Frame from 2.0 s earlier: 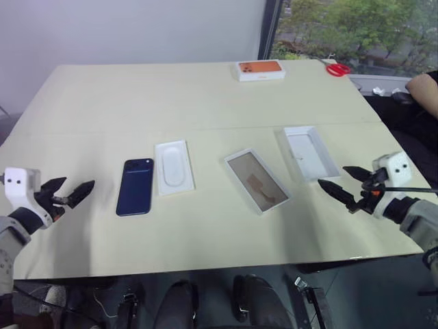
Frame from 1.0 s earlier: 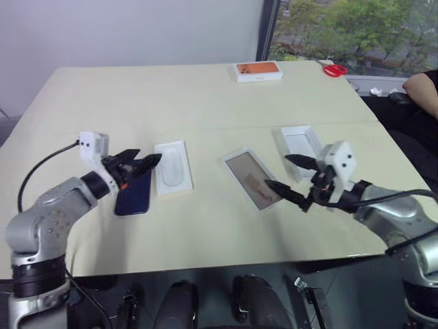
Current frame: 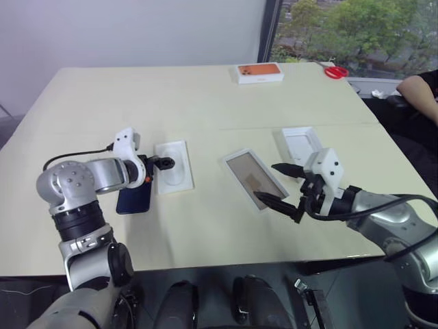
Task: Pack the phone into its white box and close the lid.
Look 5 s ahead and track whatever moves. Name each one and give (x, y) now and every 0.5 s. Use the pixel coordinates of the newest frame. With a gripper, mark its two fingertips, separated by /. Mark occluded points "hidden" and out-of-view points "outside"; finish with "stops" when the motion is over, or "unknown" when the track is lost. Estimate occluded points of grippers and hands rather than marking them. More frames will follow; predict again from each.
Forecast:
white insert tray: (174, 167) (176, 167) (179, 166) (182, 149) (223, 157) (229, 162) (217, 162) (204, 163) (196, 166) (200, 167) (204, 169)
left gripper: (175, 162)/(166, 165) (176, 164)/(169, 167) (173, 169)/(170, 170) (172, 156)/(170, 157) (214, 162)/(211, 164) (224, 165)/(222, 167) (210, 166)/(207, 168) (195, 168)/(193, 169) (185, 171)/(183, 173) (188, 172)/(186, 174) (191, 174)/(189, 176)
right gripper: (253, 192)/(271, 166) (252, 193)/(269, 167) (250, 195)/(267, 167) (249, 195)/(266, 168) (279, 186)/(298, 160) (281, 189)/(300, 162) (262, 185)/(282, 164) (244, 180)/(263, 165) (225, 176)/(245, 169) (223, 174)/(236, 170) (221, 172)/(226, 172)

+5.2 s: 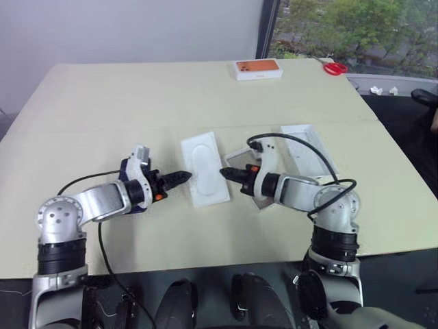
white insert tray: (205, 169) (230, 172) (254, 179) (264, 176) (262, 176) (259, 177) (257, 177) (256, 180) (253, 186) stops
white box base with brown interior: (257, 181) (257, 181) (257, 181) (257, 181) (257, 181) (257, 181) (257, 181) (256, 183) (254, 188) stops
left gripper: (192, 174)/(190, 176) (188, 185)/(181, 179) (189, 203)/(177, 185) (193, 216)/(179, 192) (196, 219)/(183, 195) (197, 215)/(184, 191) (199, 210)/(184, 188) (200, 209)/(185, 187) (201, 208)/(186, 186) (198, 204)/(183, 183) (170, 178)/(152, 166)
right gripper: (220, 171)/(222, 172) (243, 170)/(245, 171) (267, 173)/(269, 174) (277, 167)/(279, 168) (274, 165)/(277, 167) (268, 166)/(271, 167) (263, 178)/(265, 176) (258, 187)/(260, 184) (254, 182)/(256, 180) (247, 182)/(249, 180) (235, 174)/(237, 171)

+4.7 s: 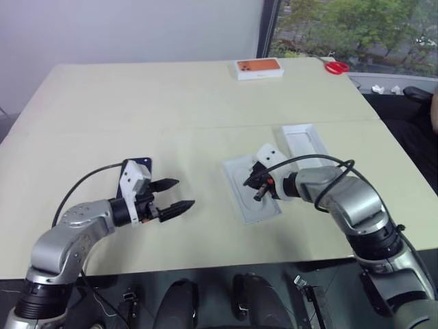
dark blue phone: (135, 186) (135, 186) (135, 186) (156, 186) (160, 182) (155, 183) (163, 179) (178, 173) (192, 167) (222, 173) (250, 178)
left gripper: (195, 202)/(180, 181) (153, 162)/(133, 156) (129, 171)/(122, 177) (156, 176)/(143, 184) (170, 181)/(154, 188) (161, 185)/(153, 191) (167, 186)/(163, 188) (180, 180)/(176, 183) (193, 174)/(190, 177) (221, 181)/(218, 183) (249, 184)/(246, 186)
right gripper: (246, 183)/(248, 181) (227, 167)/(229, 165) (197, 180)/(199, 178) (175, 192)/(177, 190) (171, 195)/(173, 193) (172, 194)/(174, 192) (185, 185)/(187, 183) (207, 170)/(209, 168) (229, 155)/(231, 153) (252, 158)/(254, 155) (269, 160)/(271, 158)

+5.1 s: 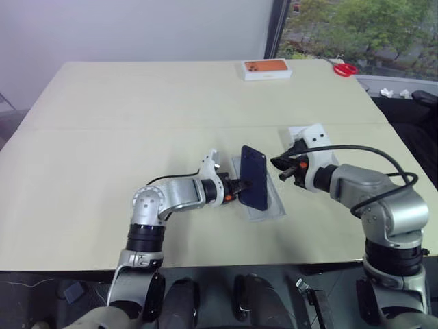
dark blue phone: (253, 178) (250, 182) (248, 187) (249, 187) stops
left gripper: (253, 183)/(249, 186) (266, 179)/(247, 190) (218, 171)/(209, 175) (204, 179)/(196, 175) (203, 196)/(193, 180) (202, 209)/(190, 184) (201, 203)/(189, 177) (200, 197)/(188, 171) (201, 195)/(189, 168) (205, 199)/(194, 172) (207, 204)/(197, 175)
right gripper: (270, 160)/(272, 158) (272, 162)/(274, 160) (269, 162)/(271, 160) (255, 170)/(257, 168) (244, 179)/(246, 176) (237, 178)/(239, 176) (257, 176)/(259, 174) (277, 175)/(279, 172) (290, 175)/(293, 171) (279, 158)/(289, 136) (281, 163)/(296, 161)

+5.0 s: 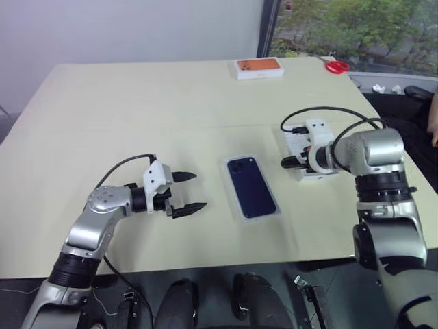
white box lid with blue phone picture: (311, 154) (299, 147) (247, 135) (203, 169) (213, 179) (241, 182) (243, 178) (246, 178) (248, 180) (248, 186) (248, 187)
left gripper: (207, 204)/(197, 175) (204, 202)/(193, 175) (184, 192)/(171, 168) (182, 183)/(168, 160) (205, 188)/(193, 163) (242, 198)/(229, 171) (188, 164)/(185, 162) (220, 183)/(219, 181) (233, 191)/(231, 189) (240, 197)/(237, 195) (231, 201)/(230, 199)
right gripper: (281, 163)/(296, 161) (284, 160)/(282, 154) (243, 154)/(247, 154) (201, 177)/(208, 181) (212, 159)/(222, 165) (252, 138)/(256, 141) (268, 167)/(270, 164) (261, 176)/(263, 174) (261, 182)/(263, 180) (262, 196)/(264, 193) (259, 205)/(261, 202)

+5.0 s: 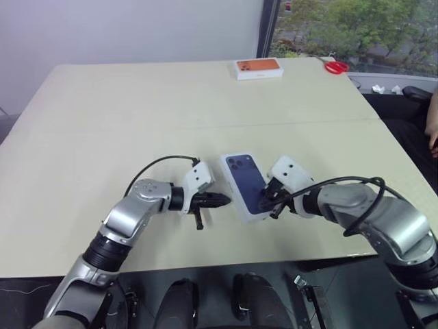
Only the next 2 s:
left gripper: (231, 201)/(230, 199) (224, 188)/(222, 186) (202, 178)/(201, 176) (179, 174)/(177, 172) (157, 174)/(155, 172)
right gripper: (259, 205)/(261, 202) (252, 204)/(254, 202) (270, 190)/(272, 188) (292, 174)/(294, 172) (309, 161)/(311, 159)

